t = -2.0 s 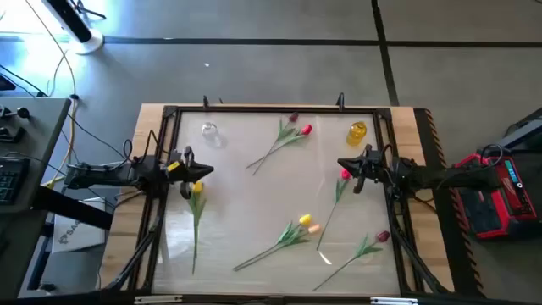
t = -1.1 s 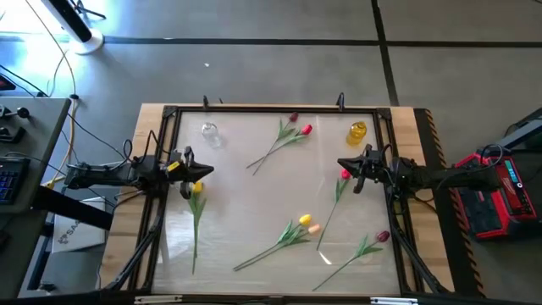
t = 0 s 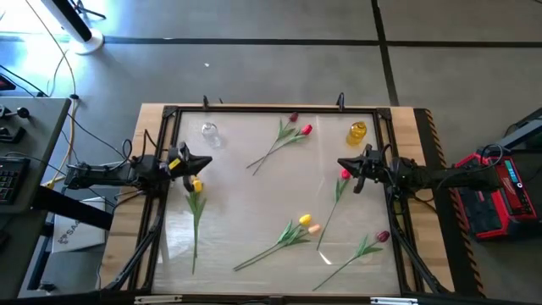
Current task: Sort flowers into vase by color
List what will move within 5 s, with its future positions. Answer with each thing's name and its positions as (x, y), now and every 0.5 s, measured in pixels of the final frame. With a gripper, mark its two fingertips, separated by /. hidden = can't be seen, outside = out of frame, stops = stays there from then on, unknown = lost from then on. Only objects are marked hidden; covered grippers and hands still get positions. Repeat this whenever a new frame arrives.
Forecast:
robot's left gripper: (212, 159)/(212, 159) (209, 153)/(209, 153) (207, 150)/(207, 150) (209, 150)/(209, 150) (215, 149)/(215, 150) (219, 149)/(220, 151) (224, 157)/(225, 158) (227, 161)/(228, 162) (231, 167)/(232, 168) (235, 172)/(236, 173) (235, 177)/(235, 178)
robot's right gripper: (338, 160)/(338, 160) (339, 156)/(339, 156) (332, 162)/(334, 161) (328, 163)/(332, 164) (334, 167)/(338, 167) (342, 181)/(348, 182) (334, 189)/(342, 189) (332, 189)/(340, 189) (339, 198)/(347, 198) (329, 203)/(337, 203) (342, 195)/(350, 196)

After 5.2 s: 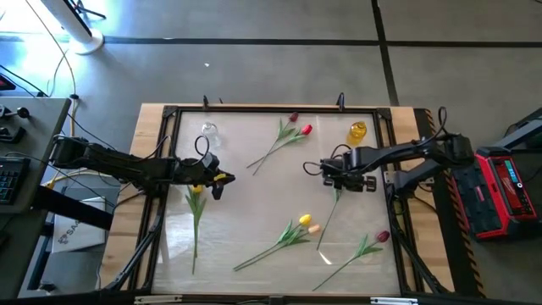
pink-red tulip: (336, 201) (336, 201) (337, 202) (337, 199) (331, 182) (324, 156) (341, 129) (369, 105) (381, 98) stops
robot's left gripper: (235, 178)/(235, 179) (234, 177)/(235, 178) (225, 172)/(225, 173) (217, 165)/(217, 166) (207, 155)/(208, 156) (205, 159)/(205, 160) (209, 162)/(209, 164) stops
robot's right gripper: (341, 189)/(349, 190) (339, 188)/(346, 189) (340, 189)/(341, 189) (337, 182)/(338, 182) (333, 167)/(334, 167) (323, 143)/(323, 143) (337, 122)/(337, 122) (377, 95)/(377, 95) (391, 86)/(391, 86) (389, 89)/(389, 89) (386, 91)/(386, 91)

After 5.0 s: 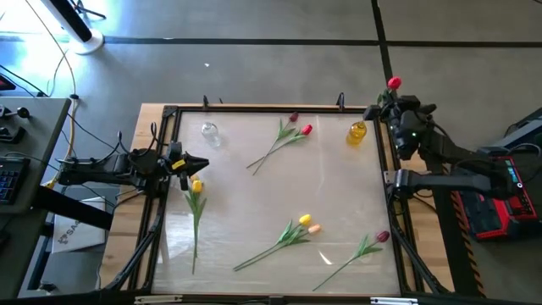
pink-red tulip: (379, 100) (375, 103) (370, 109) (365, 116) (362, 117) (356, 116) (353, 124) (357, 141) (356, 168) (349, 197) (347, 206)
yellow glass vase: (357, 133) (357, 133) (349, 135) (338, 137) (322, 149) (316, 162) (318, 165) (318, 165) (317, 163) stops
robot's right gripper: (386, 91)/(386, 91) (383, 97)/(383, 97) (380, 98)/(380, 98) (374, 107)/(375, 107) (369, 108)/(372, 107) (363, 105)/(364, 105) (354, 119)/(354, 119) (371, 108)/(371, 108) (356, 154)/(356, 154) (351, 187)/(351, 187) (343, 184)/(352, 187)

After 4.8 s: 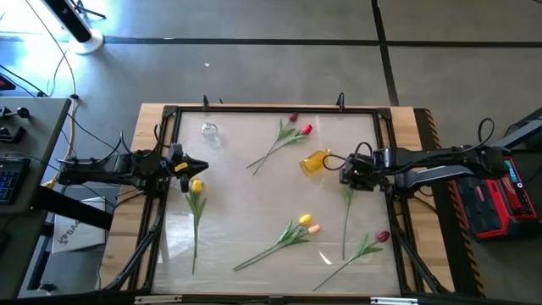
yellow glass vase: (315, 162) (315, 161) (314, 161) (315, 163) (317, 167) (319, 168) (327, 158) (342, 143) (356, 136) (358, 137) (357, 141)
robot's right gripper: (350, 188)/(355, 189) (330, 171)/(338, 175) (315, 161)/(325, 172) (318, 151)/(327, 165) (313, 155)/(324, 168) (316, 159)/(325, 168) (323, 142)/(333, 148) (339, 126)/(353, 128) (357, 128)/(370, 132) (354, 131)/(368, 133) (351, 135)/(365, 136)

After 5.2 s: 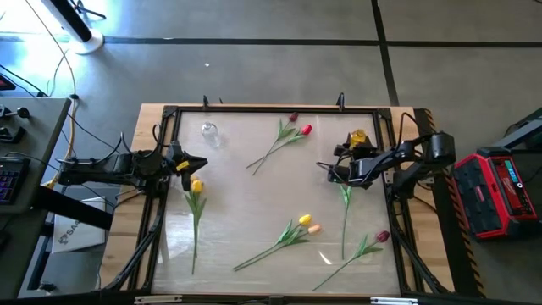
pink-red tulip: (346, 204) (346, 204) (346, 204) (346, 204) (346, 204) (346, 204) (346, 204) (346, 204) (349, 204) (348, 201) (343, 182)
robot's left gripper: (207, 161)/(207, 162) (207, 162)/(207, 164) (207, 162)/(207, 164) (207, 162)/(207, 163) (208, 160)/(209, 162) (209, 159)/(209, 161) (209, 160)/(209, 162) (211, 168)/(211, 169) stops
robot's right gripper: (350, 135)/(364, 137) (348, 138)/(365, 140) (351, 135)/(368, 138) (353, 133)/(371, 135) (344, 166)/(360, 168) (344, 187)/(360, 188) (344, 186)/(358, 187) (346, 188)/(353, 188) (348, 188)/(350, 188) (346, 183)/(346, 183) (340, 166)/(340, 166)

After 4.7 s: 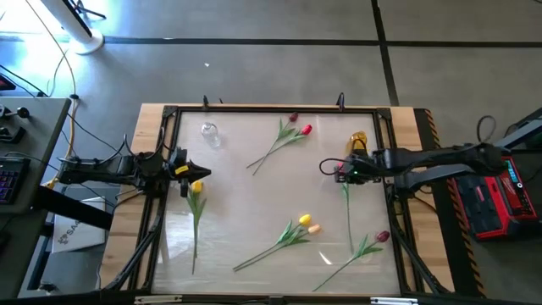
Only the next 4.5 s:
pink-red tulip: (346, 198) (341, 172) (346, 140) (368, 123) (389, 106) (384, 104) (380, 102) (373, 103) (368, 114) (368, 120)
robot's right gripper: (344, 179)/(344, 179) (340, 156)/(340, 156) (347, 129)/(347, 129) (382, 103)/(382, 103) (393, 94)/(393, 94) (391, 93)/(391, 93) (383, 88)/(383, 88) (376, 88)/(376, 88) (372, 100)/(372, 100) (373, 109)/(373, 109)

